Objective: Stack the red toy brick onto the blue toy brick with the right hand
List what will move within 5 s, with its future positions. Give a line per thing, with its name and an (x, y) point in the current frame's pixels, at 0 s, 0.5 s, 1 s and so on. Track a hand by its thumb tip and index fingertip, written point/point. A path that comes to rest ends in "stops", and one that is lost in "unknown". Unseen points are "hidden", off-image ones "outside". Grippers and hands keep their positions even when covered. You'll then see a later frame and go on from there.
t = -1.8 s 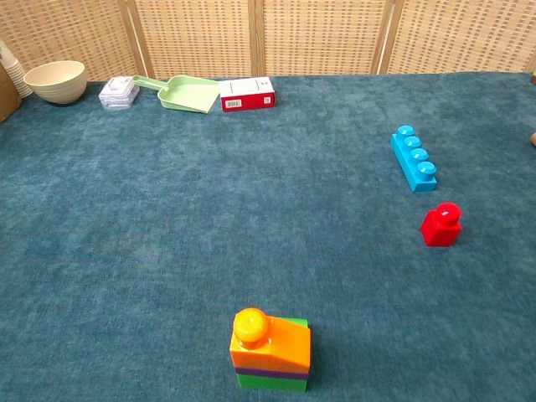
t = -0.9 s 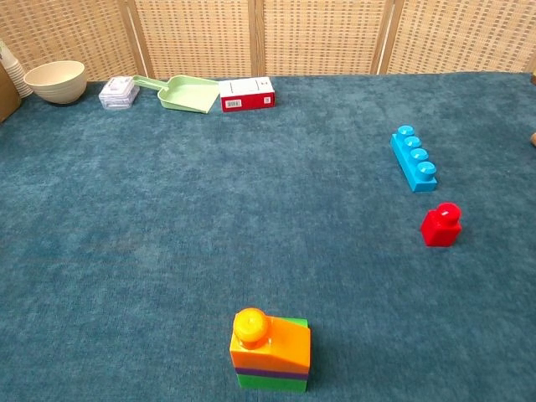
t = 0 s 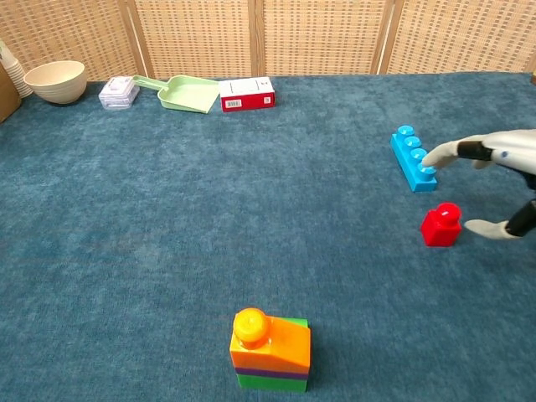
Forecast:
red toy brick: (441, 225) (441, 225) (441, 225) (441, 225) (441, 225) (441, 225) (442, 224) (446, 223) (450, 221) (452, 220) (461, 205)
right robot hand: (466, 224)/(423, 163) (444, 240)/(407, 193) (446, 245)/(413, 204) (442, 245)/(415, 213) (439, 244)/(416, 218) (435, 239)/(418, 218) (435, 235)/(423, 219) (441, 234)/(427, 216) (449, 233)/(432, 212) (455, 232)/(440, 211) (463, 219)/(448, 197)

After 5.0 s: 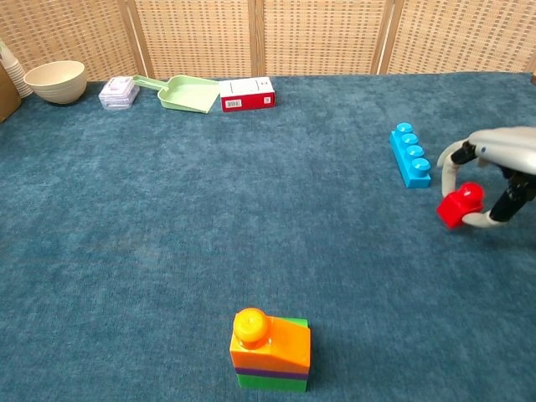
red toy brick: (461, 205) (454, 162) (423, 155) (419, 147) (420, 148) (421, 152) (426, 153) (431, 156) (430, 153) stops
right robot hand: (463, 219)/(448, 197) (455, 174)/(441, 152) (423, 167)/(413, 145) (418, 159)/(411, 136) (419, 159)/(414, 136) (419, 163)/(414, 140) (425, 164)/(419, 142) (431, 166)/(425, 144) (430, 162)/(424, 142) (430, 159)/(421, 135) (423, 145)/(412, 114)

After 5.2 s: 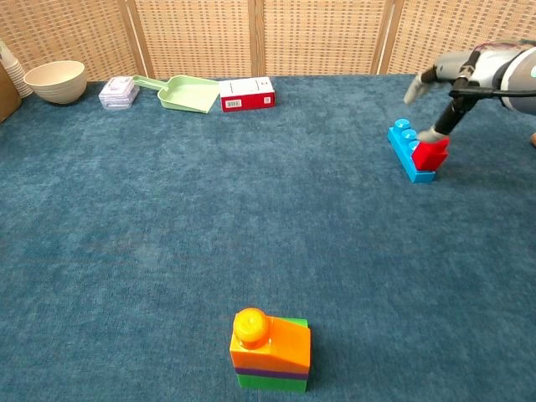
right robot hand: (418, 137)/(406, 101) (367, 113)/(375, 75) (356, 95)/(369, 83) (347, 109)/(364, 90) (339, 126)/(359, 101) (336, 134)/(358, 109) (333, 136)/(356, 112) (337, 129)/(362, 105) (338, 133)/(362, 108) (338, 125)/(361, 100) (378, 69)/(405, 32)

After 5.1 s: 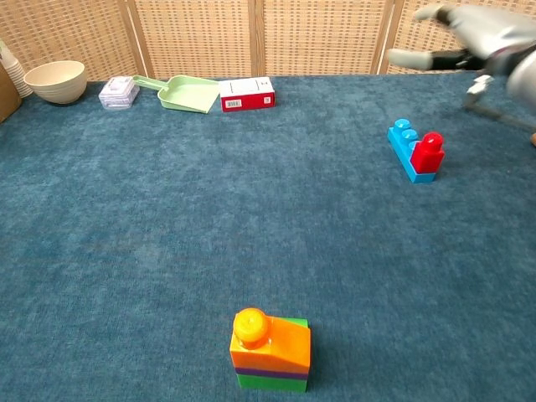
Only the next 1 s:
robot's right hand: (425, 44) outside outside

